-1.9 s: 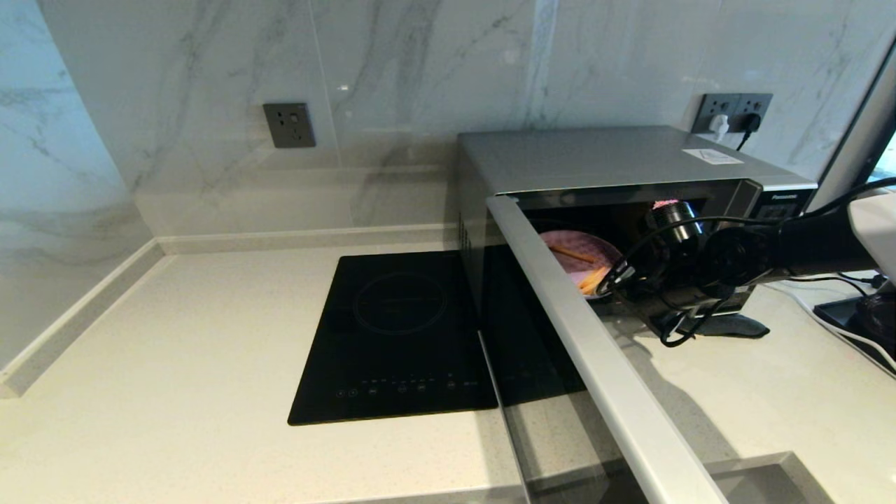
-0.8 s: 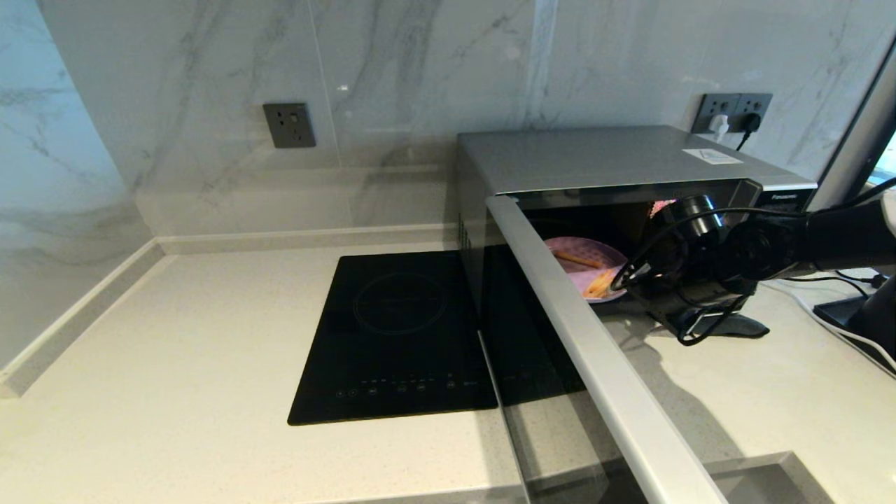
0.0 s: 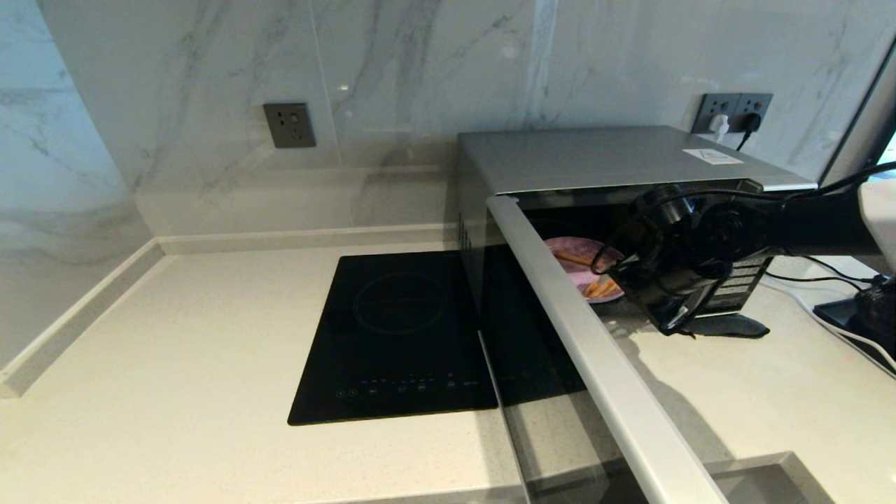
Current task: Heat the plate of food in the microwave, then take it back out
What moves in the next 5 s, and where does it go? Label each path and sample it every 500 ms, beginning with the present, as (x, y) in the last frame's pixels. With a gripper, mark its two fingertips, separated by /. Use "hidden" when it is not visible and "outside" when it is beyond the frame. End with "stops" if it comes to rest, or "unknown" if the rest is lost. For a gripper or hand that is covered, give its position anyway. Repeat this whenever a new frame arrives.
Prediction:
purple plate of food: (580, 270) (580, 270) (579, 270) (575, 272) (573, 272) (579, 272) (587, 272) (602, 281) (638, 295) (710, 301) (783, 311)
robot's right gripper: (605, 277)/(642, 320) (596, 286)/(632, 329) (594, 288)/(628, 327) (610, 293)/(619, 303) (617, 293)/(618, 294) (624, 286)/(625, 287) (632, 281)/(633, 282) (651, 293)/(652, 294) (691, 313)/(692, 314) (770, 322)/(771, 324) (857, 340)/(858, 342)

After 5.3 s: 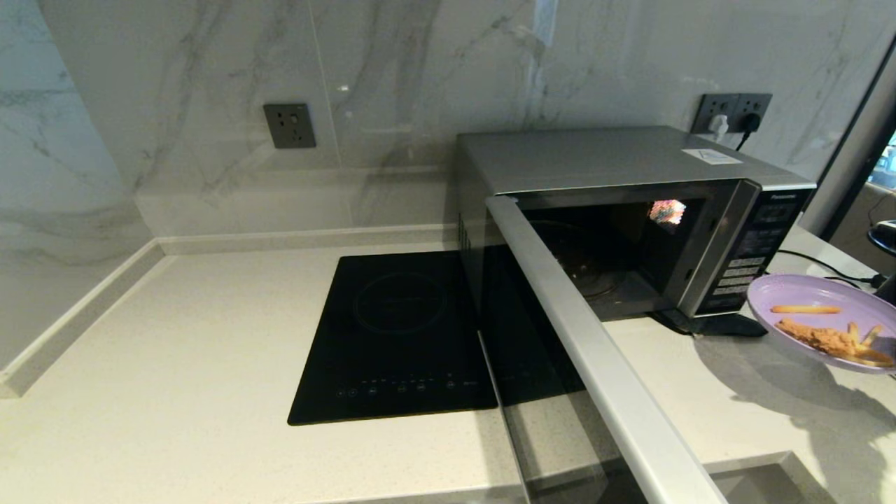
purple plate of food: (832, 323) (849, 351) (866, 378) (869, 386) (871, 391) (871, 392) (871, 392) (871, 392) (871, 392) (871, 392) hidden
robot's right gripper: outside outside outside outside outside outside outside (819, 230)/(879, 282) (788, 227)/(806, 247) (744, 202)/(745, 204) (623, 349)/(626, 350)

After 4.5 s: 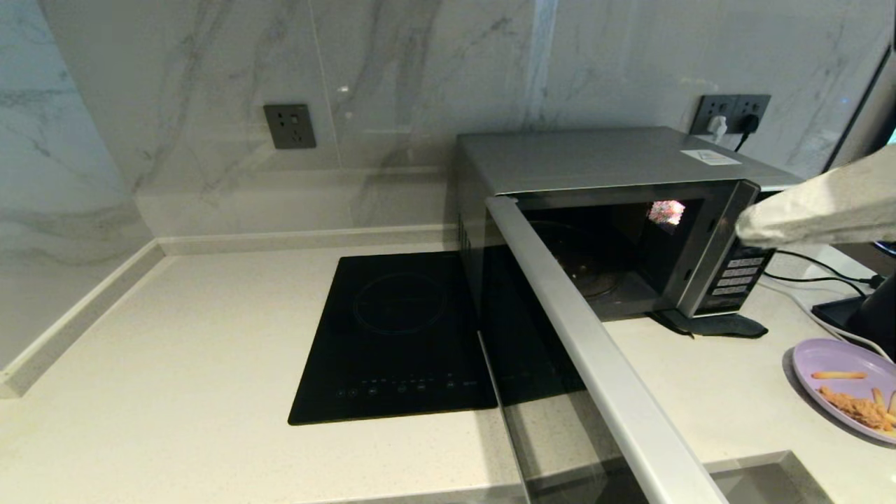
microwave door: (573, 384) (573, 384) (573, 384) (596, 383) (633, 373) (659, 347) (658, 309) (634, 279) (617, 266) stops
robot's right gripper: (734, 211)/(735, 214) (617, 356)/(619, 357) (515, 452)/(519, 452) (564, 402)/(567, 402) (628, 364)/(631, 363) (685, 321)/(688, 322) (709, 261)/(712, 262) (693, 230)/(694, 230) (683, 209)/(684, 209) (670, 202)/(671, 203) (666, 204)/(668, 205)

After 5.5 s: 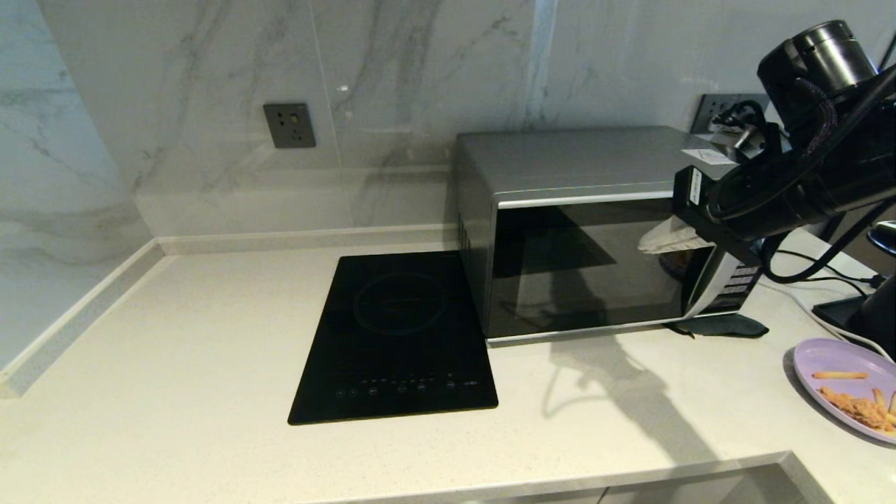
robot's right gripper: (643, 237)/(644, 238) (579, 240)/(581, 240) (546, 247)/(548, 247) (527, 229)/(529, 230) (517, 223)/(519, 223) (513, 218)/(515, 218) (535, 208)/(537, 208) (717, 195)/(720, 195) outside outside outside

